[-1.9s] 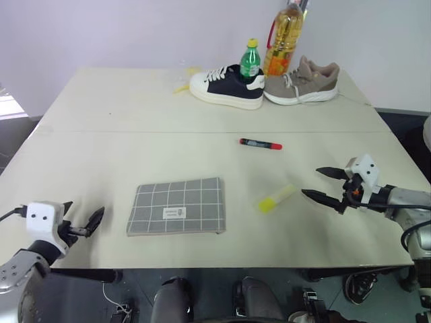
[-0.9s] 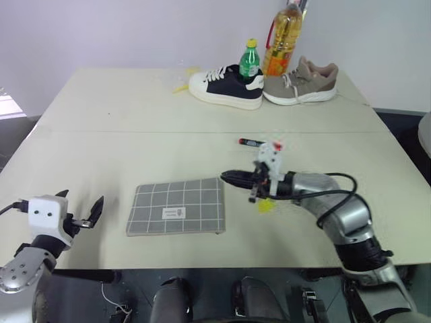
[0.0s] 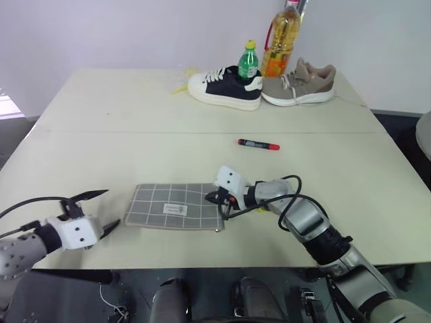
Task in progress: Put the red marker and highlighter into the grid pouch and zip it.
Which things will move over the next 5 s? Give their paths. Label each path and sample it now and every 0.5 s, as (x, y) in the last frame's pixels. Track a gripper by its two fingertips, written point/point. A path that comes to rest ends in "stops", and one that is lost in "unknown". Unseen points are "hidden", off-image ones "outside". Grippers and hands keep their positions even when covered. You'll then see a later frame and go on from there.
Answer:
gray grid pouch: (175, 207) (173, 207) (179, 175) (184, 167) (188, 160) (196, 152) (209, 143) (197, 146) (190, 159) (186, 159) (183, 153)
left gripper: (109, 190)/(121, 219) (145, 203)/(143, 205) (147, 187)/(143, 197) (154, 182)/(154, 191) (161, 177)/(165, 184) (172, 171)/(178, 177) (184, 166)/(188, 170) (167, 167)/(170, 171) (161, 179)/(164, 182) (156, 179)/(160, 181) (155, 174)/(158, 177)
right gripper: (205, 196)/(205, 199) (202, 196)/(202, 198) (213, 143)/(207, 151) (215, 145)/(210, 152) (217, 148)/(214, 153) (213, 155)/(211, 159) (208, 164)/(205, 170) (251, 140)/(245, 154) (261, 138)/(257, 150) (267, 141)/(263, 149) (266, 144)/(263, 152)

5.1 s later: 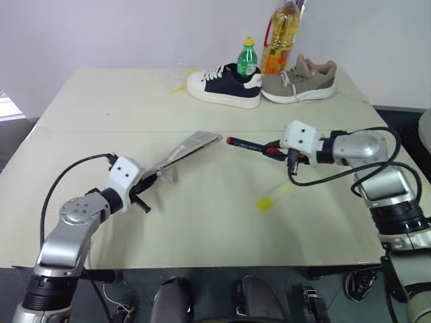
gray grid pouch: (182, 152) (186, 153) (194, 156) (202, 160) (209, 164) (211, 165) (211, 162) (211, 157) (211, 159) (220, 157) (222, 153)
yellow highlighter: (277, 198) (277, 198) (277, 198) (277, 198) (277, 198) (277, 198) (259, 167) (252, 159) (253, 159) (239, 159) (232, 154)
left gripper: (155, 173)/(158, 176) (159, 173)/(162, 176) (165, 174)/(168, 178) (173, 176)/(176, 179) (182, 177)/(184, 180) (184, 177)/(186, 180) (185, 175)/(187, 178) (185, 172)/(187, 174) (185, 173)/(187, 176) (197, 175)/(199, 178) (198, 172)/(201, 174)
right gripper: (265, 145)/(262, 153) (255, 145)/(252, 153) (257, 153)/(256, 165) (266, 164)/(268, 183) (276, 175)/(280, 200) (272, 186)/(279, 205) (260, 161)/(261, 173) (255, 153)/(254, 166) (252, 153)/(254, 166) (234, 151)/(236, 164) (223, 142)/(232, 164)

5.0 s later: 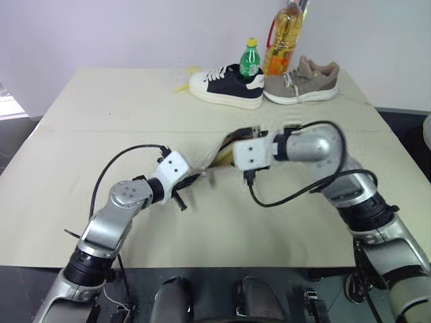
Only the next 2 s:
gray grid pouch: (222, 153) (223, 140) (220, 132) (216, 144) (215, 161)
left gripper: (198, 172)/(201, 174) (200, 159)/(202, 163) (199, 152)/(202, 156) (188, 156)/(192, 160) (173, 162)/(183, 176)
right gripper: (223, 142)/(232, 164) (215, 145)/(211, 164) (214, 145)/(208, 154) (248, 129)/(245, 134) (281, 135)/(273, 150)

